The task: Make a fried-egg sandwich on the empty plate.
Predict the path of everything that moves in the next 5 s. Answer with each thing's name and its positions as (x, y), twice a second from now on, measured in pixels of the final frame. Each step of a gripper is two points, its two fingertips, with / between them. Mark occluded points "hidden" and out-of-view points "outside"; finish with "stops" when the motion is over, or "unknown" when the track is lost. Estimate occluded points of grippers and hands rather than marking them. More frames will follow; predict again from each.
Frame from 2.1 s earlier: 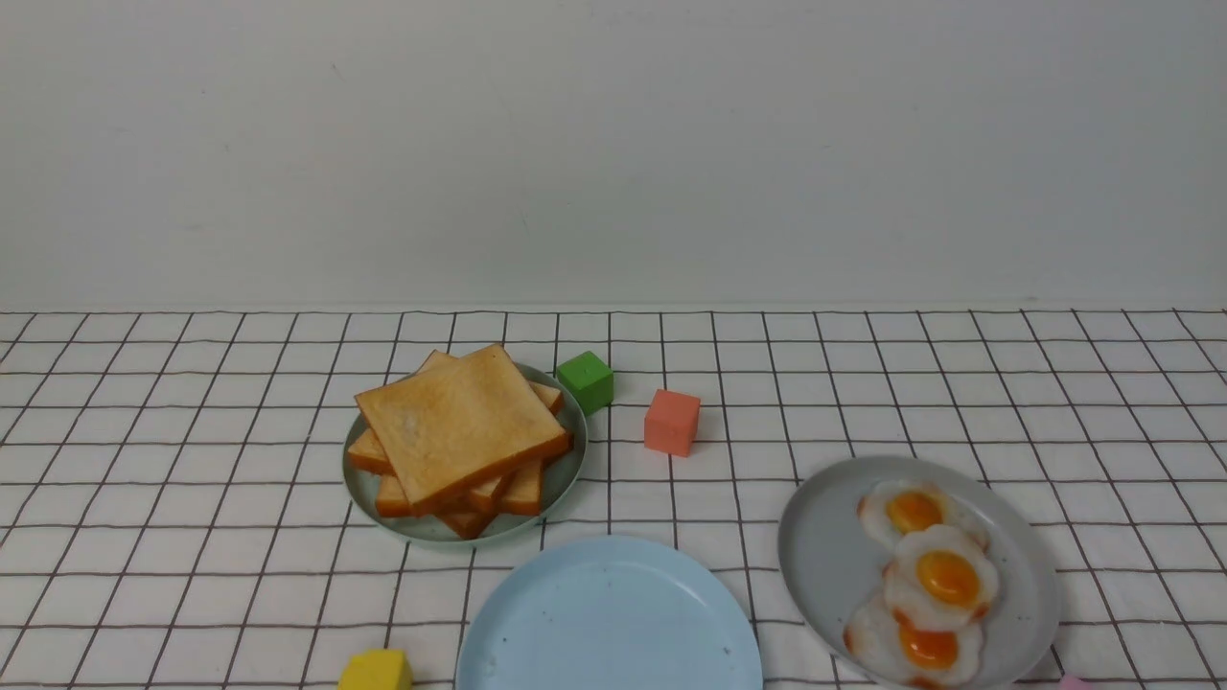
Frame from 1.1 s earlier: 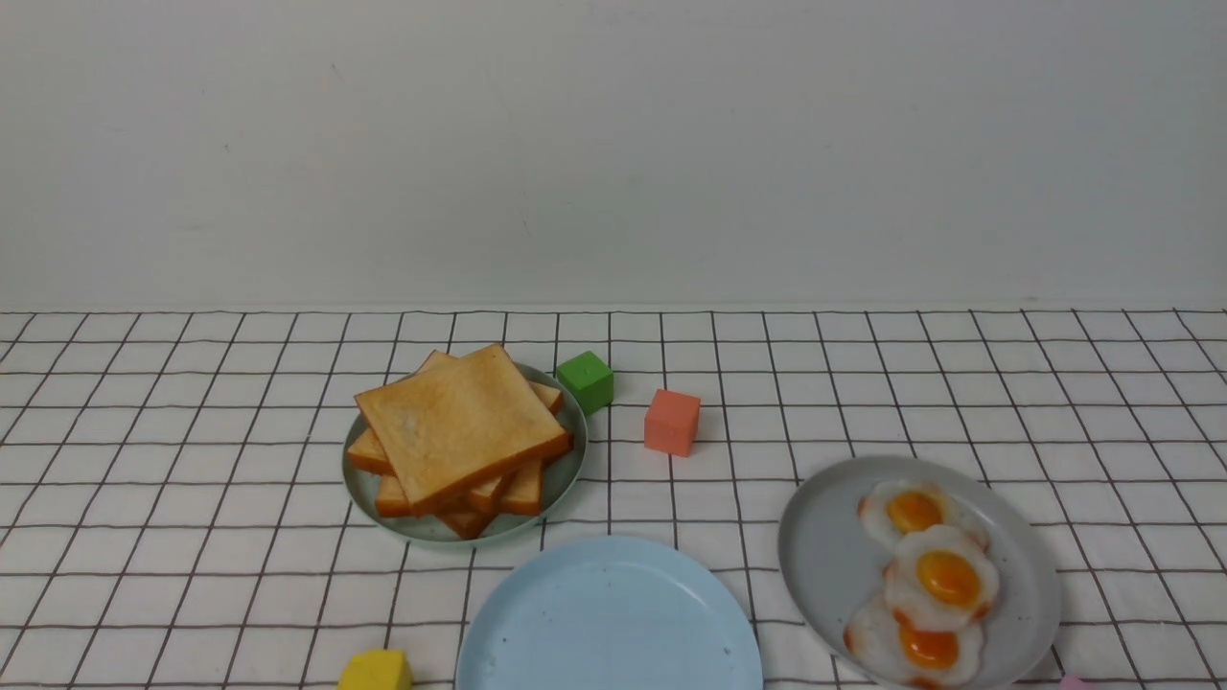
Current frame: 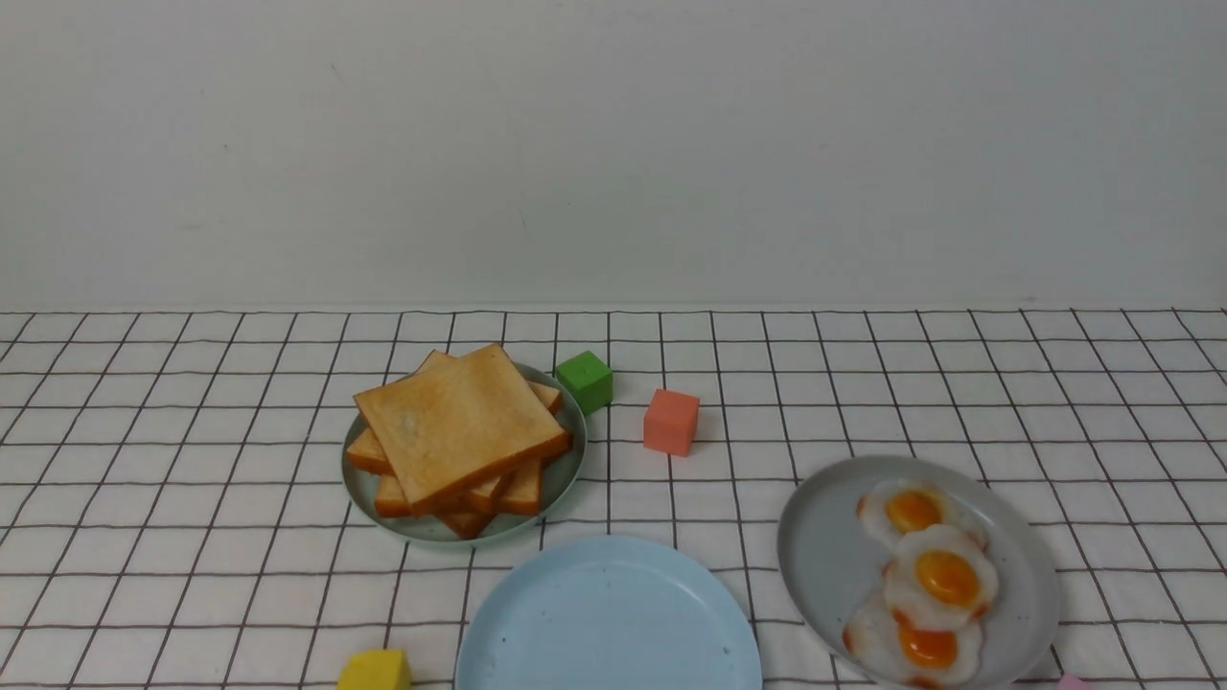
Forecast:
toast slice: (462, 426) (462, 426) (462, 426) (462, 426) (462, 426) (462, 426) (437, 393) (571, 504) (592, 627) (594, 646) (598, 654)
robot's left gripper: outside (155, 412)/(189, 389) (311, 381)/(337, 360) (298, 392)/(346, 357) (322, 388)/(372, 355) (365, 411)/(406, 385) (359, 352)/(366, 348) (498, 413)/(504, 412) (536, 554)/(546, 554) (464, 505)/(536, 507) (652, 499)/(678, 514)
robot's right gripper: outside outside (1055, 499)/(1093, 493) (1022, 462)/(1058, 457) (1023, 460)/(1058, 455) (1022, 476)/(1058, 470) (1018, 477)/(1053, 471) (1016, 476)/(1050, 471) (1018, 462)/(1053, 457) (1056, 494)/(1106, 509) (1010, 509)/(1063, 540)

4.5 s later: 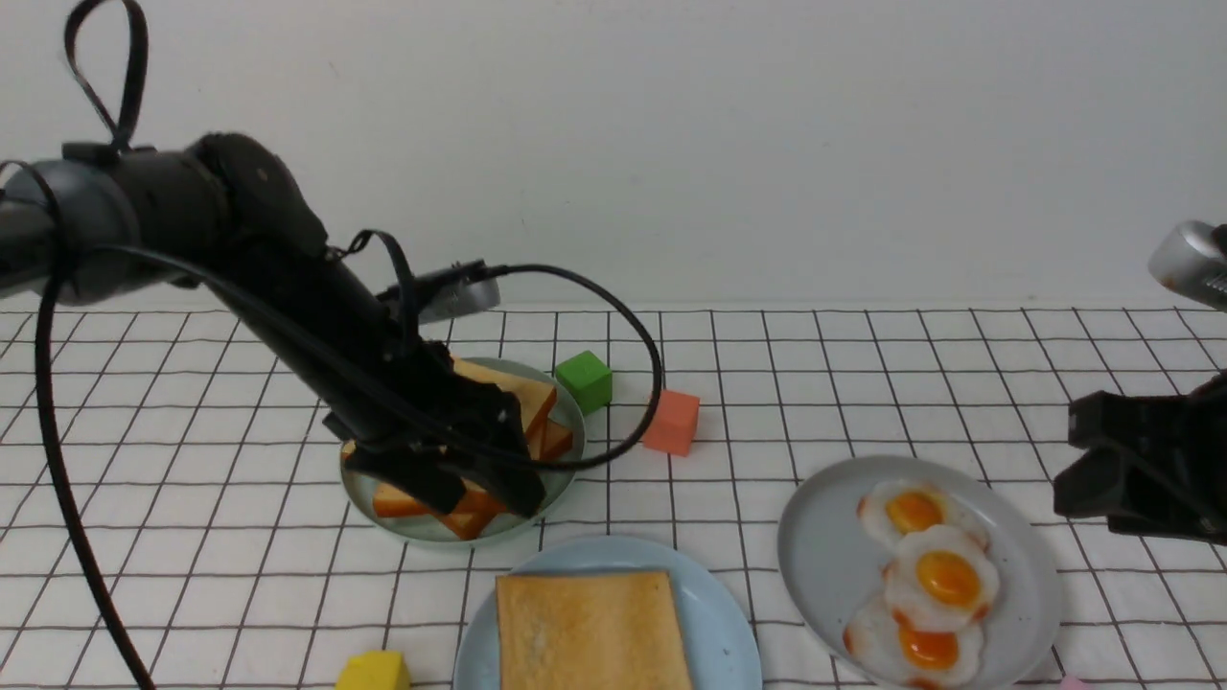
fried egg: (941, 577) (940, 576) (935, 574) (932, 556) (811, 564) (630, 623) (627, 647) (625, 661) (625, 661) hidden hidden
toast slice: (451, 429) (451, 429) (451, 429) (451, 429) (451, 429) (451, 429) (451, 429) (451, 429) (490, 467) (574, 548) (623, 610)
robot's left gripper: (464, 505)/(536, 507) (652, 499)/(678, 514) (714, 496)/(714, 496) (701, 509)/(701, 509) (520, 516)/(520, 516) (362, 578)/(362, 578) (371, 484)/(371, 484) (331, 407)/(353, 396) (368, 453)/(410, 440) (383, 370)/(403, 370) (554, 591)/(566, 607)
robot's right gripper: (1056, 494)/(1106, 509) (1010, 509)/(1063, 540) (958, 552)/(1006, 583) (969, 565)/(976, 570) (895, 494)/(902, 498) (653, 620)/(670, 622) (786, 490)/(858, 477) (928, 498)/(992, 482) (924, 501)/(988, 486) (940, 529)/(999, 508) (941, 559)/(998, 538)

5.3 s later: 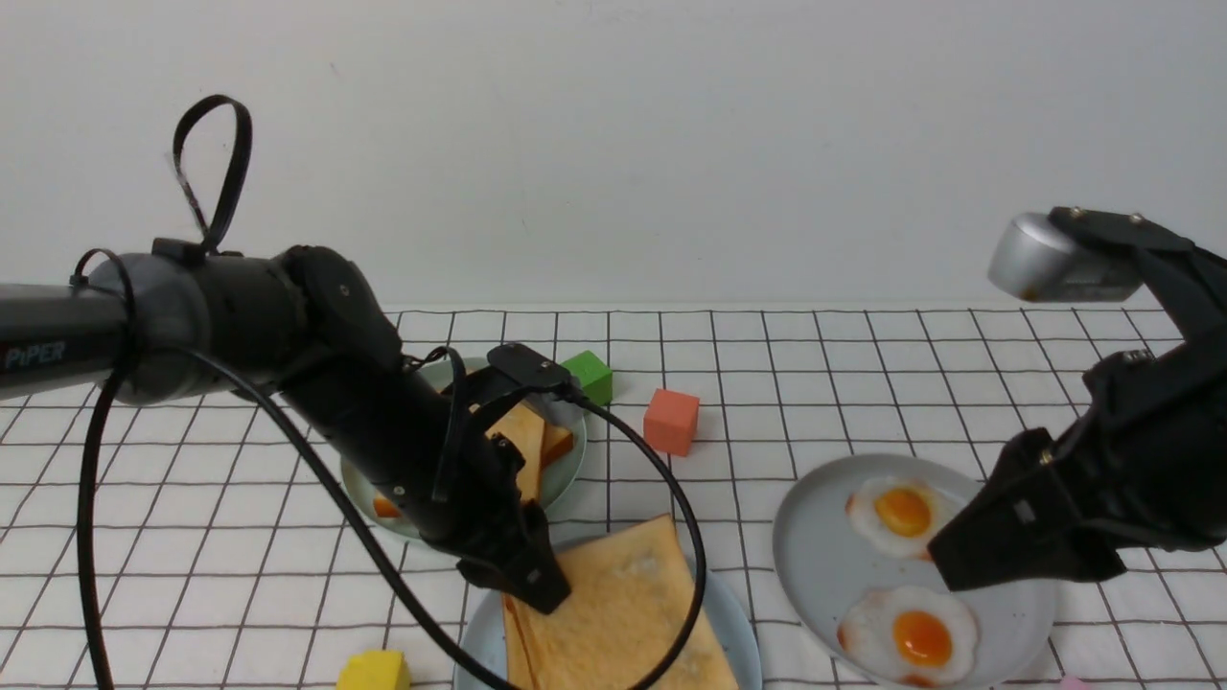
robot's left gripper: (543, 581)/(558, 597) (505, 490)/(562, 537) (363, 480)/(384, 485) (109, 630)/(109, 630) outside outside outside stops
robot's right gripper: (946, 563)/(998, 543) (1115, 581)/(1115, 581) outside (1204, 672)/(1206, 672) (1193, 688)/(1195, 688) outside outside outside/(1200, 688) outside outside outside

